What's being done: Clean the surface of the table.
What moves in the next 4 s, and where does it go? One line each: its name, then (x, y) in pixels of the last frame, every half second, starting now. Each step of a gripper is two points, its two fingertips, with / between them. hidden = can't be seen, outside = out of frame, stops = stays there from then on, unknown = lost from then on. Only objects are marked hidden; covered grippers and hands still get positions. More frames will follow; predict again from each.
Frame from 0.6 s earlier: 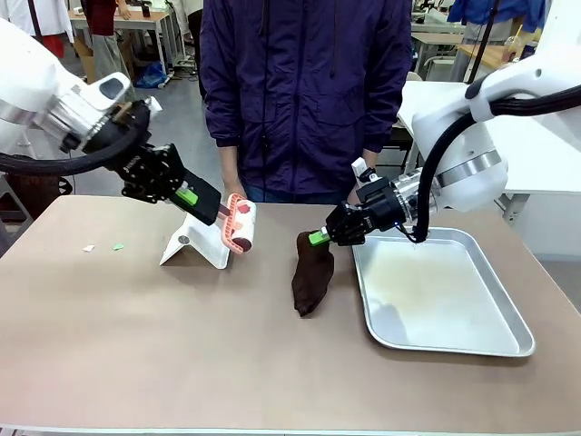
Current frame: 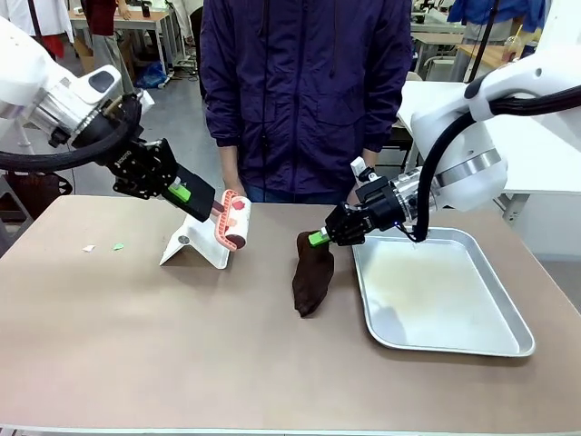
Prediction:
pink lint roller with black handle: (213, 209) (210, 216) (207, 221) stops
dark brown cloth: (312, 272) (315, 274) (316, 276) (315, 277) (315, 278) (318, 279) (321, 280) stops
robot's left gripper: (189, 201)/(183, 205) (194, 211)/(187, 215) (192, 208)/(185, 211) (194, 209)/(173, 219) (189, 210)/(165, 220) (171, 196)/(138, 215) (94, 201)/(74, 230) outside/(1, 287) (1, 247)/(12, 285)
robot's right gripper: (313, 244)/(312, 243) (319, 252)/(318, 251) (321, 253)/(320, 251) (323, 256)/(317, 250) (325, 260)/(312, 247) (336, 258)/(311, 244) (378, 245)/(340, 236) (407, 262)/(377, 237) (410, 242)/(405, 205)

